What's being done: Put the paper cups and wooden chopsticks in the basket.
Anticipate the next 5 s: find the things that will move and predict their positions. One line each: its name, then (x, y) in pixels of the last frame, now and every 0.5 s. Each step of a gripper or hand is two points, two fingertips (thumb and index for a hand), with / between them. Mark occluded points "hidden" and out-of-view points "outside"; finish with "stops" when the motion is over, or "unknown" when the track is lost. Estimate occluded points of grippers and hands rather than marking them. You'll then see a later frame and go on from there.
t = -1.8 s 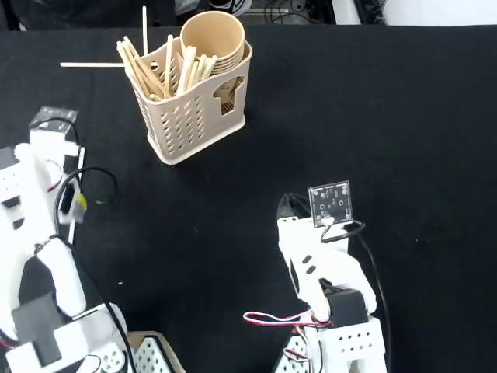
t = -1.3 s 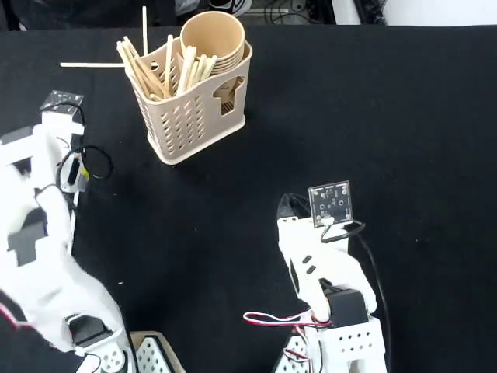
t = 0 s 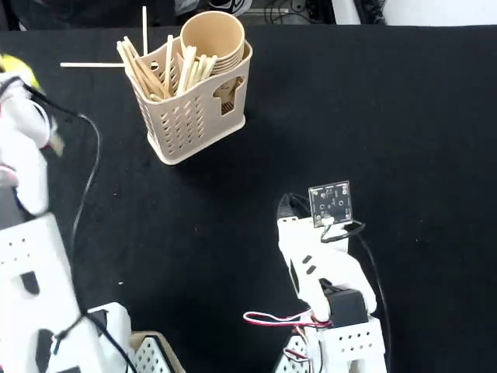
beige plastic basket: (191, 101) (191, 101) (191, 101) (191, 101) (191, 101) (190, 102) (171, 115) (127, 143) (94, 163) (76, 173) (57, 183)
stack of paper cups: (213, 50) (213, 50) (213, 50) (213, 50) (213, 50) (211, 51) (190, 64) (146, 91) (110, 112) (85, 126) (60, 140)
wooden chopstick: hidden hidden (127, 47) (146, 84) (146, 84) (144, 85) (124, 97) (81, 122) (49, 142) (33, 156) (17, 171)
left gripper: (5, 54)/(0, 59) (65, 39)/(57, 43) (125, 24)/(113, 27) (141, 65)/(114, 67) (129, 90)/(106, 95) (137, 83)/(122, 90) (122, 99)/(113, 103) (78, 125)/(69, 129) (47, 143)/(36, 148) (36, 152)/(19, 157) (25, 161)/(2, 167)
right gripper: (283, 196)/(290, 194) (283, 196)/(290, 194) (283, 196)/(290, 194) (283, 196)/(290, 194) (283, 196)/(290, 194) (283, 196)/(290, 194) (283, 196)/(290, 194) (283, 196)/(290, 194) (277, 191)/(283, 189) (259, 178)/(267, 174) (242, 165)/(252, 160)

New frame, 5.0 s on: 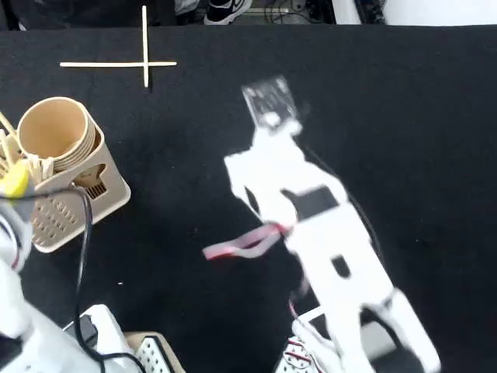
left gripper: (25, 161)/(2, 167) (2, 217)/(0, 225) (2, 242)/(0, 250) (38, 249)/(28, 254) (85, 245)/(70, 246) (102, 249)/(92, 249) stops
right gripper: (242, 165)/(252, 160) (174, 110)/(186, 104) (175, 112)/(187, 105) (227, 156)/(236, 151) (287, 200)/(294, 196) (304, 217)/(311, 215) (301, 241)/(308, 239) (303, 251)/(310, 249) stops
hand on the right: outside outside outside outside outside outside outside outside outside (143, 96)/(137, 84) (128, 96)/(139, 73)

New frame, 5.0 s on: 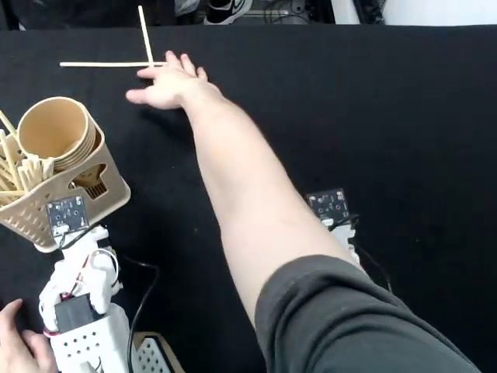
wooden chopstick: (118, 64) (116, 92) (119, 92) hidden hidden (220, 165) (206, 207) (191, 248) (186, 265) stops
wooden chopstick: (148, 47) (148, 78) (144, 92) hidden hidden (211, 142) (207, 165) (203, 188) (202, 197) stops
left gripper: (102, 250)/(93, 250) (102, 250)/(93, 250) (102, 250)/(93, 250) (102, 250)/(93, 250) (102, 250)/(93, 250) (102, 250)/(93, 250) (102, 250)/(93, 250) (102, 250)/(93, 250) (111, 251)/(101, 251) (109, 237)/(97, 238) (105, 217)/(90, 218)
hand on the right: (128, 96)/(139, 73) (165, 92)/(158, 76) (144, 96)/(139, 80) (31, 39)/(33, 25) (89, 84)/(101, 68) (196, 159)/(217, 140) outside outside outside outside outside

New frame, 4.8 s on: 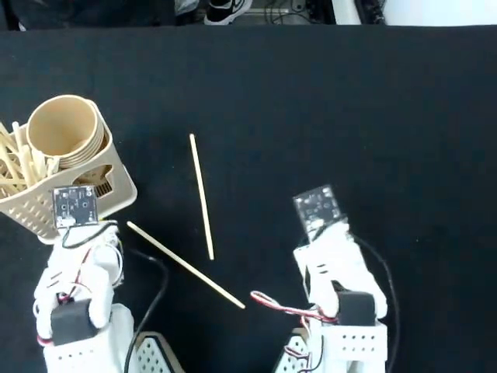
beige plastic basket: (62, 177) (61, 173) (60, 168) (59, 167) (61, 174) stops
stack of paper cups: (68, 138) (66, 131) (64, 124) (64, 122) (66, 133) stops
wooden chopstick: (24, 166) (23, 161) (22, 155) (21, 154) (21, 165) stops
wooden chopstick: (202, 197) (202, 197) (202, 197) (202, 197) (202, 197) (202, 197) (202, 197) (202, 197) (202, 197) (203, 203) (145, 162)
left gripper: (102, 221)/(87, 222) (112, 209)/(97, 210) (123, 197)/(107, 198) (128, 194)/(110, 195) (120, 215)/(93, 216) (64, 218)/(26, 231) (45, 219)/(3, 236) (47, 220)/(3, 236) (47, 220)/(3, 236) (46, 220)/(3, 236) (39, 223)/(2, 241)
right gripper: (303, 249)/(310, 246) (304, 247)/(311, 244) (306, 245)/(312, 242) (307, 244)/(313, 240) (308, 242)/(314, 238) (249, 213)/(261, 206) (209, 210)/(228, 201) (195, 196)/(215, 188) (192, 194)/(209, 187) (195, 192)/(202, 189) (138, 156)/(147, 149)

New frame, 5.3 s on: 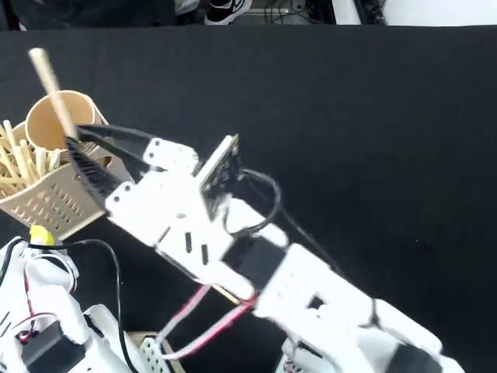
wooden chopstick: (186, 265) hidden hidden hidden (186, 265) (186, 265) (179, 272) (173, 279) (167, 286) hidden hidden
wooden chopstick: (75, 138) hidden hidden (37, 146) stops
left gripper: (33, 226)/(2, 247) (33, 226)/(2, 247) (33, 226)/(2, 247) (33, 226)/(2, 247) (74, 225)/(33, 232) (162, 241)/(135, 244) (162, 246)/(147, 249) (163, 252)/(158, 253) (163, 257)/(170, 258) outside outside
right gripper: (68, 138)/(78, 127) (0, 120)/(0, 90) (0, 124)/(9, 93) (0, 127)/(19, 96) (127, 81)/(135, 66) (251, 105)/(262, 100) (272, 127)/(283, 122) (293, 149)/(303, 144) (314, 171)/(323, 166) (312, 183)/(321, 179) (310, 196)/(319, 191)

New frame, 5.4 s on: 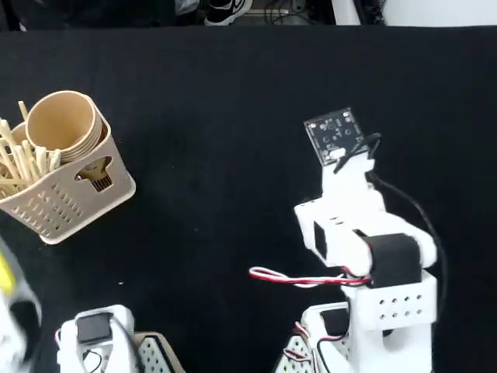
left gripper: outside (2, 146)/(0, 157) (8, 146)/(0, 166) (35, 178)/(1, 203) (71, 219)/(48, 228) (102, 243)/(90, 244) (109, 251)/(98, 251) stops
right gripper: (308, 206)/(317, 201) (312, 214)/(319, 209) (317, 220)/(324, 215) (314, 212)/(321, 208) (308, 233)/(315, 230) (306, 245)/(313, 242) (306, 246)/(313, 242) (306, 246)/(313, 242) (306, 245)/(313, 242) (307, 248)/(314, 245) (307, 253)/(314, 250)

